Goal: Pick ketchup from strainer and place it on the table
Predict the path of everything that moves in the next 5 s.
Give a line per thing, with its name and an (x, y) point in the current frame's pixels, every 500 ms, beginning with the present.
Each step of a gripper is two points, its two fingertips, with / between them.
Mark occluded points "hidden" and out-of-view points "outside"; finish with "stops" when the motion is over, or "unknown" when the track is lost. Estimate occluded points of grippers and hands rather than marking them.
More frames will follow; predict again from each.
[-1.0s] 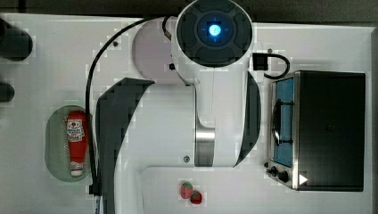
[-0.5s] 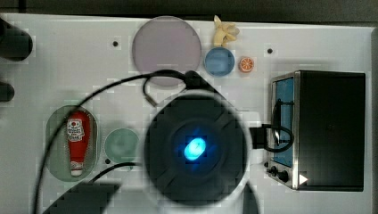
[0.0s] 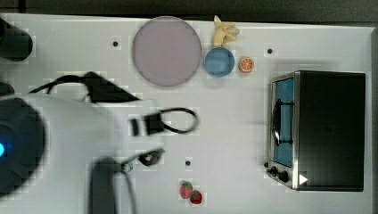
red ketchup bottle: hidden (78, 141) (78, 141) (78, 141) (78, 140) (79, 139) (78, 133) (68, 125) (65, 117) (121, 99) hidden
green oval strainer: hidden (72, 144) (72, 144) (72, 144) (73, 143) (75, 142) (75, 136) stops
gripper: (149, 145)/(112, 122) (92, 140)/(56, 131) (65, 149)/(30, 147) (75, 146)/(44, 146) (87, 152)/(59, 151) (93, 150)/(68, 149) (86, 140)/(69, 139) (83, 142)/(65, 140) (67, 131)/(45, 128) (120, 106)/(97, 102) (217, 97)/(196, 88)

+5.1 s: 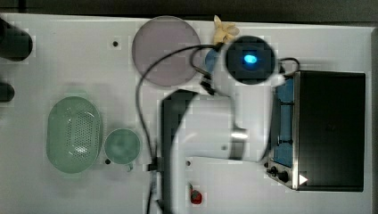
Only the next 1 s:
gripper: (235, 101)/(214, 92) (240, 123)/(222, 114) (216, 133)/(200, 127)

